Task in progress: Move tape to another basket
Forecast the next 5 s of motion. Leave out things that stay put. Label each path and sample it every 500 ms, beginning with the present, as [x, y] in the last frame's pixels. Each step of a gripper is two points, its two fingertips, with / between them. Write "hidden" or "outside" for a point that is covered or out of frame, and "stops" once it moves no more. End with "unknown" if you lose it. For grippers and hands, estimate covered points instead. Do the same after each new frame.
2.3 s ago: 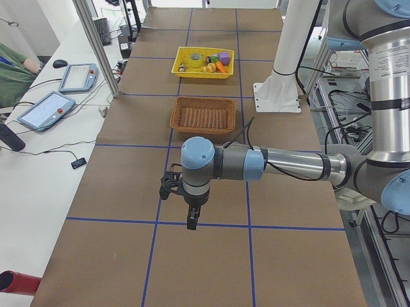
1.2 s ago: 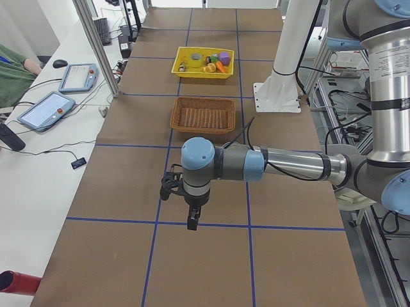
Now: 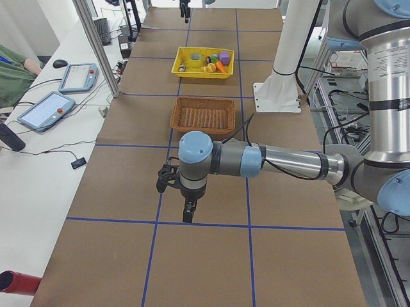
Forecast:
yellow tape roll: [195, 60] [195, 60] [195, 60] [195, 60] [196, 59] [196, 57] [195, 54] [193, 49] [190, 44] [200, 41] [209, 38]
robot's left gripper: [189, 220]/[195, 197] [188, 218]/[194, 196] [188, 219]/[194, 196] [188, 219]/[193, 196] [188, 220]/[193, 197] [188, 220]/[193, 197] [186, 216]/[191, 194] [174, 188]/[180, 167] [169, 148]/[174, 127] [176, 104]/[181, 84] [194, 65]/[194, 44]
robot's right gripper: [188, 28]/[184, 23] [194, 45]/[188, 40] [196, 53]/[190, 48] [196, 56]/[190, 51] [197, 59]/[191, 54] [195, 58]/[193, 56] [192, 51]/[191, 50] [188, 47]/[187, 46] [189, 46]/[189, 47] [199, 46]/[198, 48] [209, 46]/[209, 48]

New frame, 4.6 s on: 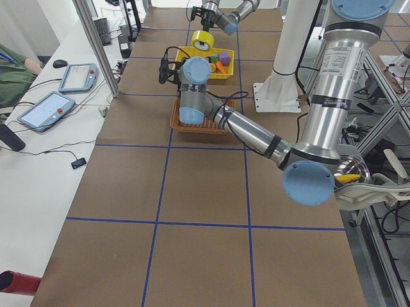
yellow tape roll: [202, 40] [210, 37] [218, 33] [224, 35] [227, 37] [228, 38] [229, 38] hidden hidden hidden [204, 107]
robot's left gripper: [179, 92]/[182, 71] [199, 60]/[198, 40] [215, 47]/[215, 29] [222, 41]/[222, 23] [226, 41]/[226, 23] [227, 37]/[226, 29] [227, 36]/[226, 31] [222, 39]/[222, 34] [205, 57]/[205, 53] [197, 78]/[197, 74] [203, 99]/[203, 96]
robot's right gripper: [201, 46]/[201, 48] [211, 46]/[210, 48] [217, 42]/[217, 45] [222, 42]/[221, 45] [227, 46]/[226, 49] [227, 41]/[227, 50] [226, 37]/[226, 50] [216, 34]/[215, 45] [191, 24]/[188, 30] [175, 18]/[171, 18] [174, 16]/[171, 12]

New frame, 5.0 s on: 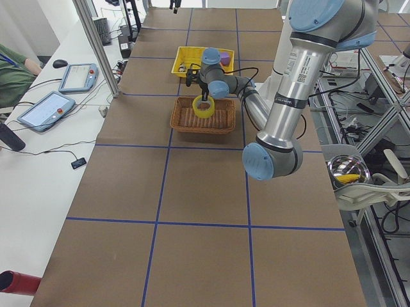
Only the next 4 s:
yellow tape roll: [204, 107] [206, 111] [208, 115] stops
robot's left gripper: [204, 101]/[204, 97] [206, 109]/[207, 102] [201, 109]/[203, 97] [192, 123]/[196, 110] [191, 161]/[196, 143] [203, 197]/[204, 176] [206, 215]/[206, 193] [207, 219]/[208, 197] [207, 221]/[208, 198]
robot's right gripper: [175, 16]/[171, 12] [181, 12]/[177, 7] [187, 4]/outside [199, 1]/outside [199, 6]/outside [202, 10]/[199, 3] [203, 8]/[201, 3] stops

